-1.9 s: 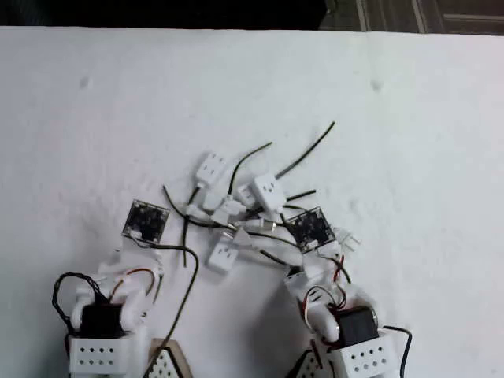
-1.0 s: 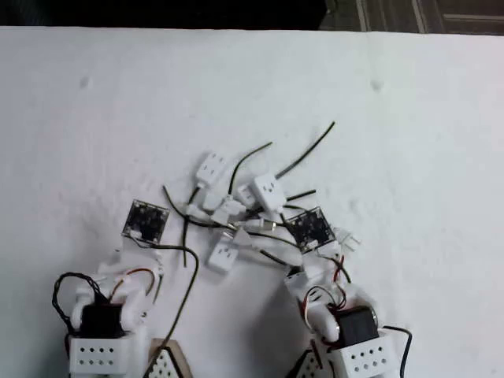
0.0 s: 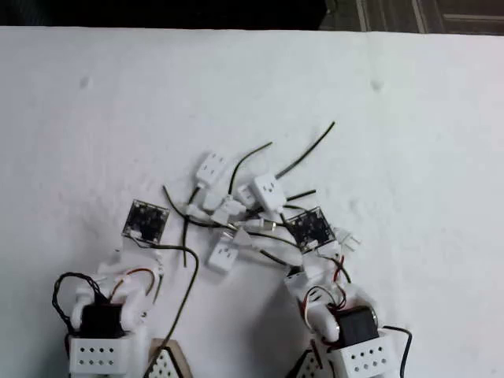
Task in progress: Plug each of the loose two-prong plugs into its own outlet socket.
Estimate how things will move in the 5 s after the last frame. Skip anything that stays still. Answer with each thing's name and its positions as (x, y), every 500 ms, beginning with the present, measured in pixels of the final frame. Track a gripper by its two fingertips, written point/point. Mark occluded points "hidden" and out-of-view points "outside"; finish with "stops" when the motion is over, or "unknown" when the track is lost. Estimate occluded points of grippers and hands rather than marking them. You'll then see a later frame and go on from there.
left gripper: (148, 239)/(154, 240) (128, 236)/(135, 237) stops
right gripper: (294, 250)/(300, 246) (295, 250)/(301, 246) (291, 244)/(298, 239) (247, 245)/(261, 229) (239, 246)/(253, 229) (242, 243)/(250, 229) (259, 238)/(263, 226) (287, 214)/(292, 203) (310, 202)/(317, 194) (327, 207)/(337, 204) (334, 211)/(345, 210)

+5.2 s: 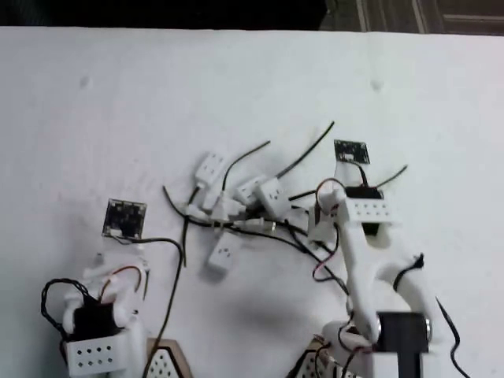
white two-prong plug with black cord: hidden hidden hidden hidden hidden hidden hidden hidden (275, 224) (235, 221) (218, 219)
left gripper: (128, 236)/(135, 237) (128, 236)/(135, 237) (128, 236)/(135, 237) (128, 236)/(135, 237) (128, 236)/(135, 237) (128, 236)/(135, 237) (128, 236)/(135, 237) (121, 226)/(127, 227) (99, 182)/(104, 182) (137, 164)/(141, 164) (196, 190)/(200, 192)
right gripper: (335, 213)/(346, 212) (328, 205)/(339, 203) (319, 203)/(330, 201) (309, 201)/(320, 198) (301, 205)/(312, 202) (297, 210)/(308, 206) (298, 203)/(309, 199) (292, 205)/(303, 201) (271, 225)/(282, 220) (230, 225)/(242, 218) (217, 232)/(229, 222)

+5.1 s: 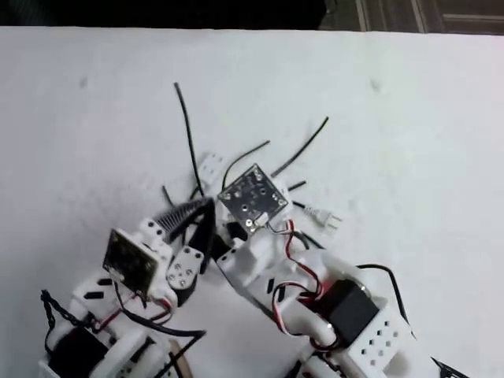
white two-prong plug with black cord: (216, 219) (221, 226) (218, 242) (228, 237) (242, 225) (280, 224) hidden hidden hidden hidden hidden
white outlet socket with black cord: (276, 197) (276, 197) (276, 197) (276, 197) (276, 197) (276, 197) (276, 197) (276, 197) (277, 194) (279, 190) (306, 179)
white two-prong plug with black cord: (324, 218) (324, 218) (324, 218) (324, 218) (324, 218) hidden hidden (324, 218) (321, 218) (317, 218) (309, 219)
white two-prong plug with black cord: hidden hidden (257, 225) hidden hidden (257, 225) (257, 225) (257, 225) (257, 220) (258, 212) (270, 200)
left gripper: (209, 198)/(213, 200) (179, 185)/(184, 186) (195, 192)/(200, 194) (184, 191)/(188, 193) (160, 186)/(165, 187) (164, 202)/(169, 204) (198, 217)/(205, 223) (213, 215)/(226, 229) (217, 208)/(229, 220) (220, 200)/(228, 208) (215, 198)/(223, 205)
right gripper: (216, 234)/(228, 224) (215, 232)/(229, 222) (209, 247)/(223, 236) (221, 242)/(235, 232) (237, 230)/(251, 223) (273, 225)/(287, 221) (327, 215)/(340, 213) (352, 212)/(364, 212) (354, 213)/(367, 213) stops

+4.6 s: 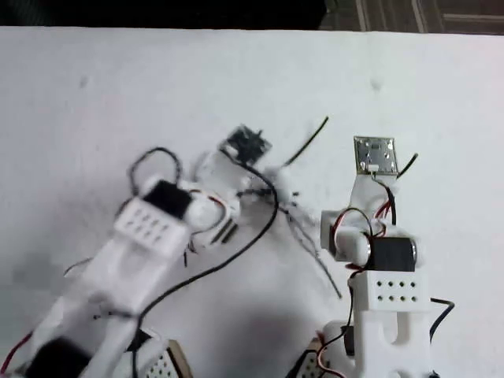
white outlet socket with black cord: hidden hidden (205, 254) hidden hidden hidden hidden hidden hidden (201, 236) (201, 236)
white outlet socket with black cord: (280, 189) (312, 176) (332, 169) stops
white two-prong plug with black cord: (317, 218) (307, 219) (301, 220) stops
white two-prong plug with black cord: (258, 211) (273, 197) (282, 189) stops
left gripper: (220, 198)/(228, 206) (214, 198)/(222, 205) (183, 191)/(201, 198) (191, 215)/(211, 232) (207, 232)/(218, 242) (210, 225)/(218, 233) (205, 221)/(213, 229) (220, 220)/(228, 229) (209, 215)/(221, 228) (189, 208)/(206, 226) (198, 212)/(211, 235)

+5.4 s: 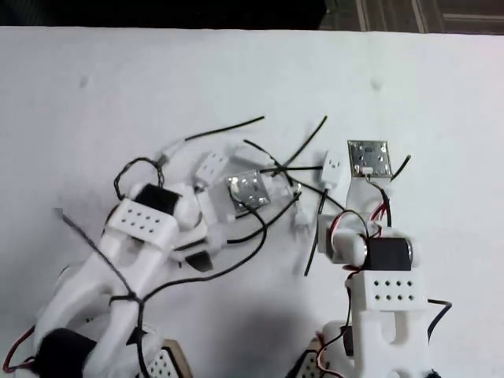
white two-prong plug with black cord: hidden hidden hidden hidden hidden (252, 229) (225, 243) hidden hidden hidden hidden
white outlet socket with black cord: (201, 236) hidden hidden hidden (228, 243) (228, 243) (228, 243) hidden hidden hidden hidden
left gripper: (211, 217)/(219, 244) (214, 217)/(220, 232) (228, 205)/(236, 217) (214, 188)/(227, 198) (182, 168)/(201, 176) (84, 203)/(105, 203) (90, 222)/(111, 221) stops
right gripper: (350, 216)/(362, 215) (350, 216)/(362, 215) (351, 216)/(363, 215) (344, 216)/(356, 214) (331, 216)/(343, 213) (247, 234)/(257, 225) (220, 251)/(229, 241) stops

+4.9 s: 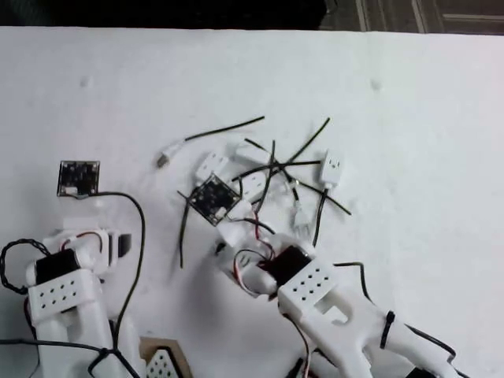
left gripper: (91, 224)/(112, 223) (91, 224)/(112, 223) (92, 223)/(113, 223) (98, 222)/(118, 223) (103, 221)/(124, 224) (145, 224)/(165, 233) (194, 232)/(211, 247) (220, 228)/(235, 244) (219, 215)/(232, 228) (174, 167)/(190, 173) (169, 115)/(185, 119)
right gripper: (220, 250)/(230, 240) (223, 254)/(233, 245) (224, 258)/(235, 248) (220, 257)/(235, 243) (216, 255)/(235, 238) (286, 227)/(310, 216) (317, 213)/(344, 209) stops

